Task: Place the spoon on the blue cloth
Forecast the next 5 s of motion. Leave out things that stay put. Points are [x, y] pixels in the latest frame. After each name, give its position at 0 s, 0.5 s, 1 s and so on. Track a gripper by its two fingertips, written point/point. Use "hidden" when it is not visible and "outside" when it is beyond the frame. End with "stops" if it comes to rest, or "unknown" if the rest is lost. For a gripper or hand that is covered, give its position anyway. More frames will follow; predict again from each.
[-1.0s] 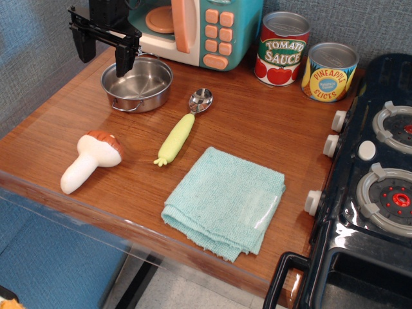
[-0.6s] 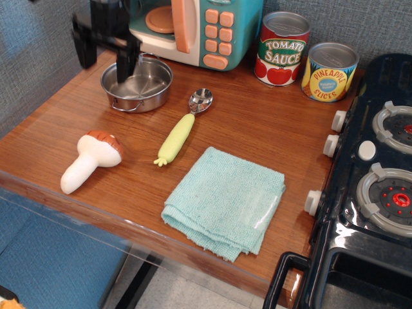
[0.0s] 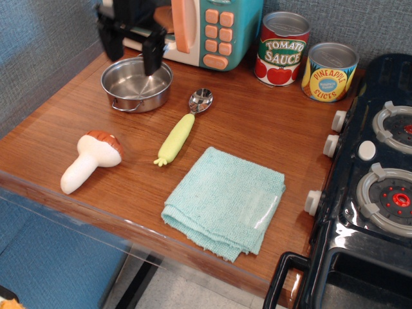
spoon with yellow-green handle: [183, 127] [182, 127] [180, 126] [182, 129] [180, 132] [180, 132] [183, 131] [180, 128] [181, 129] [175, 147] [201, 182]
black robot gripper: [115, 59]/[150, 74] [132, 94]/[166, 113] [132, 111]/[165, 131] [131, 118]/[166, 137] [136, 122]/[172, 141] [147, 117]/[185, 135] [155, 122]/[194, 136] [165, 133]/[203, 144] [169, 134]/[190, 142] [163, 153]/[185, 161] [187, 185]/[209, 196]

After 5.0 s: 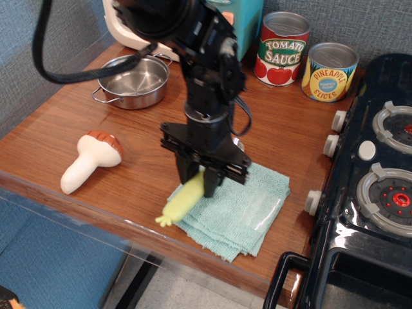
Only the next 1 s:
spoon with yellow-green handle: [201, 182] [213, 184] [214, 189]
black robot gripper: [187, 185]/[209, 196] [196, 180]/[221, 194] [180, 159]/[224, 178]

